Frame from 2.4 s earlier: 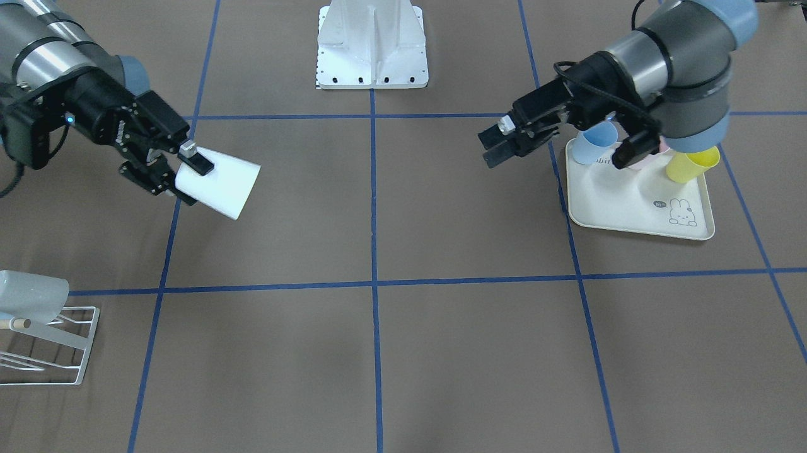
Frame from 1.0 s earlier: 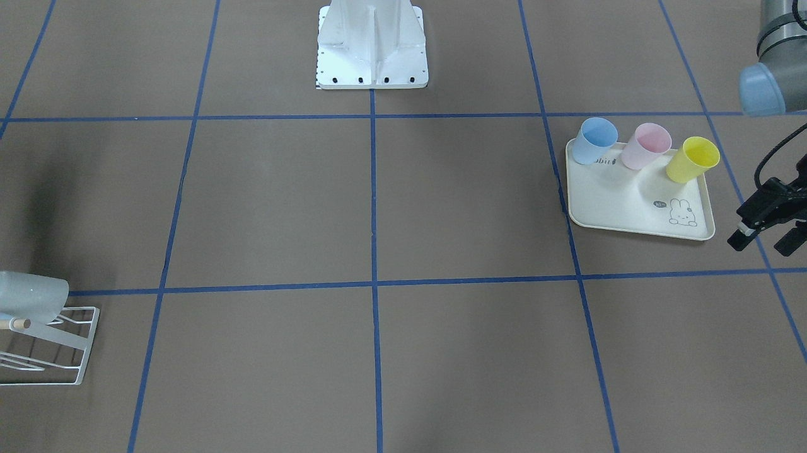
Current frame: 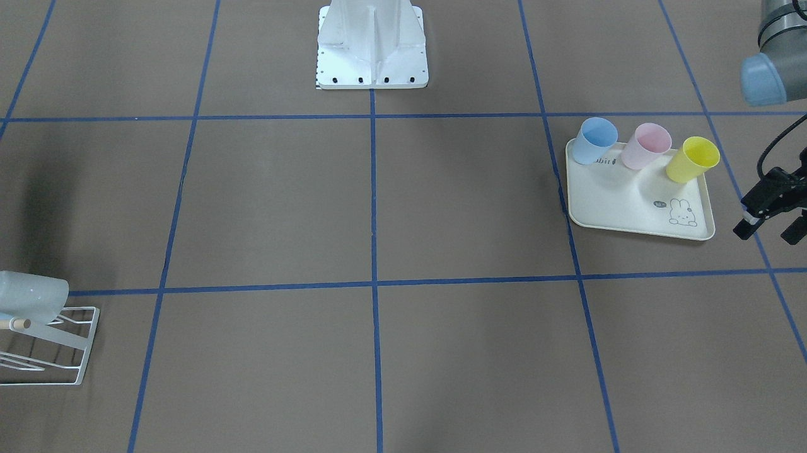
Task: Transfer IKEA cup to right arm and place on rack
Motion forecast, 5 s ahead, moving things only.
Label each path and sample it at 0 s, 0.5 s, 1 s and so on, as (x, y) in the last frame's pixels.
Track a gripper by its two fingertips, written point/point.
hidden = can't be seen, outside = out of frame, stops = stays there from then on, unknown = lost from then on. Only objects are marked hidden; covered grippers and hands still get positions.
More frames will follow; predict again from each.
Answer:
robot's left gripper: (785, 242)/(740, 236) (784, 240)/(739, 234) (784, 239)/(739, 234) (783, 238)/(739, 233) (785, 235)/(741, 229) (796, 219)/(749, 213) (801, 184)/(756, 180) (774, 165)/(736, 160) (756, 159)/(722, 155) (742, 160)/(711, 155) (723, 160)/(705, 157)
robot's right gripper: outside outside outside outside outside outside outside outside outside outside (6, 275)/outside

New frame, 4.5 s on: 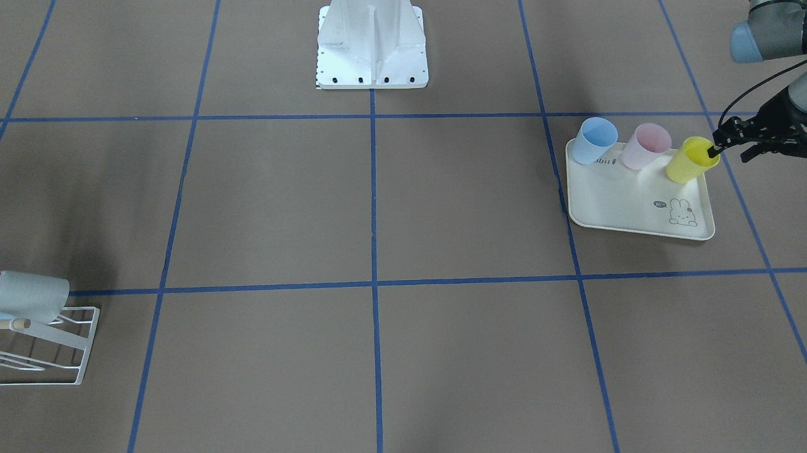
yellow cup: (692, 160) (701, 167) (709, 175) (718, 182) (626, 162) (527, 139) (412, 62) (361, 23) (360, 16) (359, 8) (350, 2)
robot's left gripper: (742, 160)/(711, 155) (724, 160)/(705, 157) (704, 154)/(703, 154) (738, 177)/(737, 177) (688, 170)/(688, 170) (553, 137)/(552, 137) (415, 73)/(415, 72) (379, 20)/(379, 19) (384, 22)/(384, 22) (373, 6)/(373, 5) outside
robot's right gripper: outside (5, 275)/outside (46, 258)/outside (98, 231)/(46, 235) (179, 176)/(134, 184) (234, 116)/(205, 141) (268, 62)/(256, 105) outside/(307, 54) outside/(329, 29) outside/(340, 25) outside/(345, 24)

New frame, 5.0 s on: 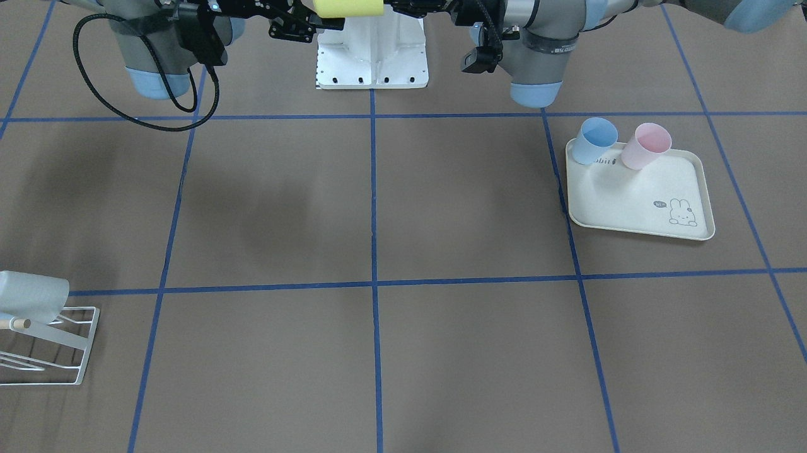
yellow cup: (349, 1) (347, 2) (332, 35) (288, 135) (212, 230) (79, 315) (0, 365) hidden hidden hidden (15, 369)
robot's left gripper: outside outside (411, 64)/(418, 40) (543, 179)/(527, 161) (678, 237)/(649, 226) (730, 236)/(694, 230) (745, 223)/(707, 217) (746, 217)/(709, 210) (746, 213)/(708, 207) (746, 207)/(710, 202) (743, 194)/(708, 191)
robot's right gripper: outside/(345, 23) outside/(348, 16) (337, 7)/(341, 45) (300, 122)/(289, 150) (223, 235)/(190, 248) (60, 328)/(9, 338) outside outside outside outside outside

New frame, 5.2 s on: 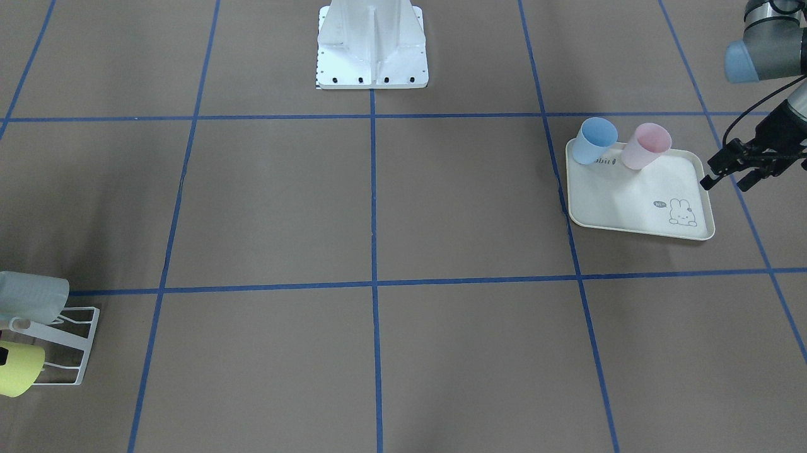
pink cup: (646, 146) (646, 146) (646, 146) (659, 148) (672, 149) (685, 151) (653, 165) (571, 130) (479, 86) (392, 43) (396, 31)
robot's left gripper: (739, 189)/(704, 187) (719, 158)/(684, 156) (704, 142)/(668, 140) (683, 145)/(649, 141) (660, 140)/(658, 140) (699, 150)/(698, 149) (669, 166)/(668, 166) (568, 142)/(567, 142) (458, 96)/(457, 95) (399, 54)/(399, 53) (398, 54)/(398, 54)
robot's right gripper: (2, 358)/outside (4, 361)/outside (4, 356)/outside (2, 353)/outside (2, 352)/outside (36, 316)/outside (119, 222)/(70, 231) (180, 129)/(146, 153) (210, 83)/(183, 115) (241, 59)/(214, 97) (301, 41)/(280, 86)

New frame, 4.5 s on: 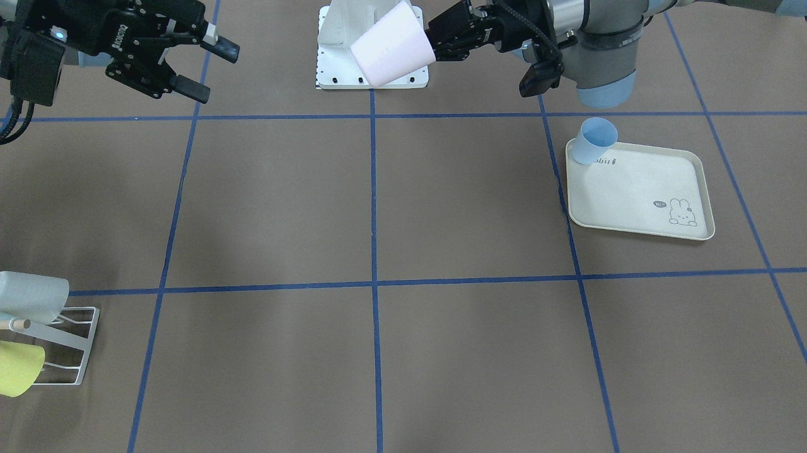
pink cup: (392, 44) (396, 32) (400, 19) (404, 7) (396, 4) (387, 1) (385, 0) (385, 0) (380, 0) (328, 65) (245, 172)
robot's left gripper: (400, 54)/(399, 53) (398, 55)/(398, 54) (412, 46)/(412, 45) (405, 2)/(405, 2) outside outside outside outside outside (494, 71)/(512, 52) (591, 140)/(588, 118)
robot's right gripper: (238, 60)/(211, 98) (299, 42)/(277, 87) (338, 4)/(324, 54) outside/(350, 29) outside/(366, 23) outside/(371, 23) outside/(376, 20) outside/(380, 15) outside/(381, 12) (348, 12)/(348, 56) (286, 149)/(266, 179)

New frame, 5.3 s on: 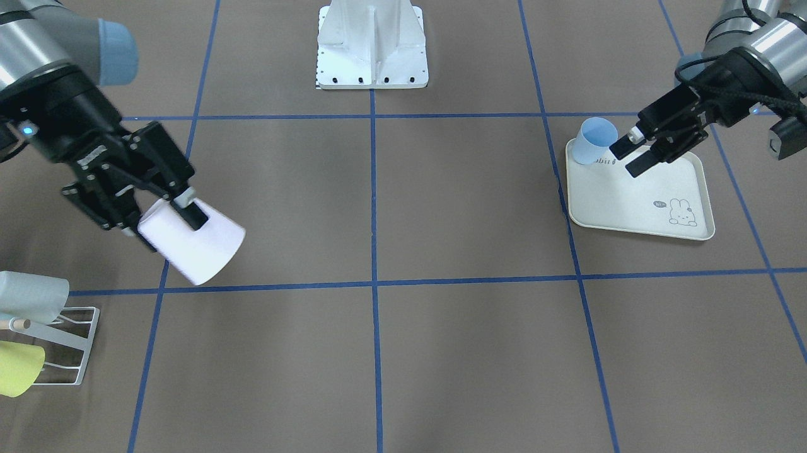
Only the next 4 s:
robot's left gripper: (629, 173)/(614, 156) (690, 205)/(660, 194) (726, 209)/(687, 203) (733, 202)/(691, 199) (731, 199)/(689, 196) stops
robot's right gripper: (192, 233)/(155, 251) (2, 315)/outside outside outside outside outside outside outside outside

